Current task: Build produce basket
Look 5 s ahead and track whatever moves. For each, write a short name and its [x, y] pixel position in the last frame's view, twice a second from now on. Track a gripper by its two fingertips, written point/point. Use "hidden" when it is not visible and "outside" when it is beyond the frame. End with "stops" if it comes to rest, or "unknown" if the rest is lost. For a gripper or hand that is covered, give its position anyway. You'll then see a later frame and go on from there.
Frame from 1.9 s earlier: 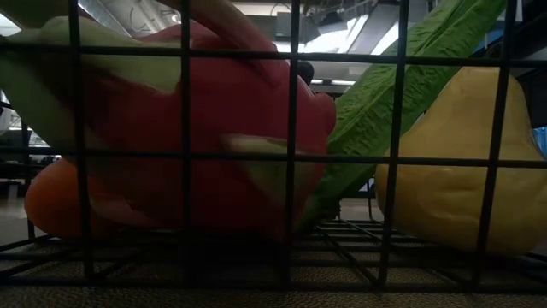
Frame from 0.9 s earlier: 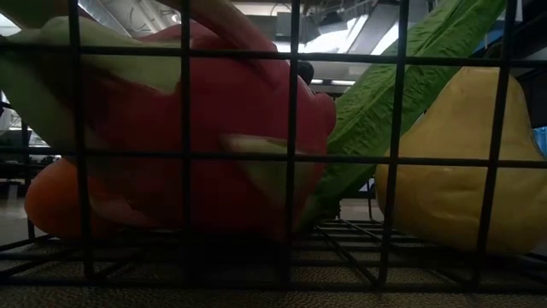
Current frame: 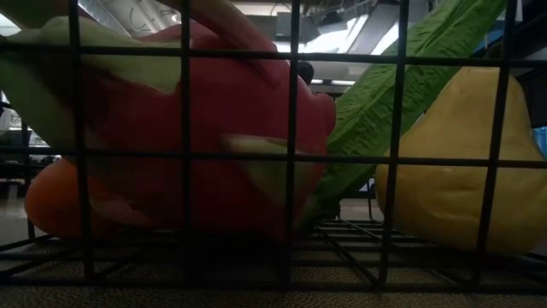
green lettuce leaf: [398, 96] [398, 96] [398, 96] [398, 96] [398, 96] [398, 96] [398, 96] [396, 96] [391, 98] stops
gripper: outside outside outside outside outside outside outside outside [480, 26]/[504, 21] [469, 45]/[503, 43] [462, 49]/[497, 49]

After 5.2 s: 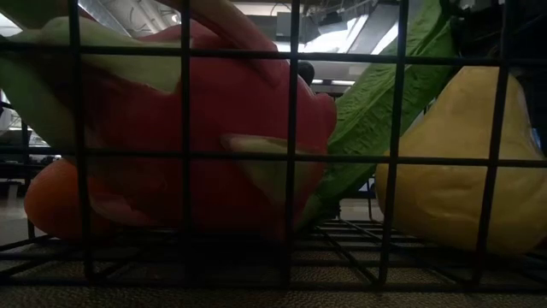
green lettuce leaf: [386, 98] [390, 97] [392, 97] [393, 97] [394, 97] [393, 107] [391, 118] stops
tangerine bunch with leaves: hidden hidden hidden hidden hidden [405, 25] [415, 53] stops
yellow pear: [468, 169] [468, 169] [468, 169] [468, 169] [468, 169] [474, 171] [482, 173] stops
gripper: [457, 47]/[491, 47] outside outside outside outside outside [350, 19]/[380, 17] outside outside outside outside

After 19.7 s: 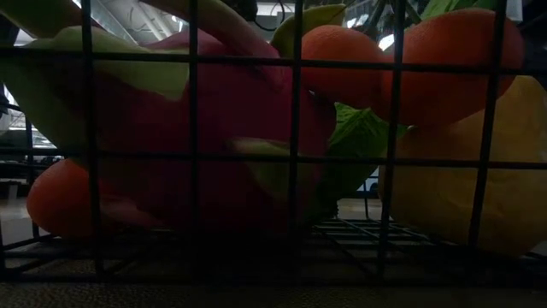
red radish with leaves: hidden hidden hidden [297, 3] hidden [453, 2] [398, 26] [438, 4] [419, 28] [403, 36] [403, 36]

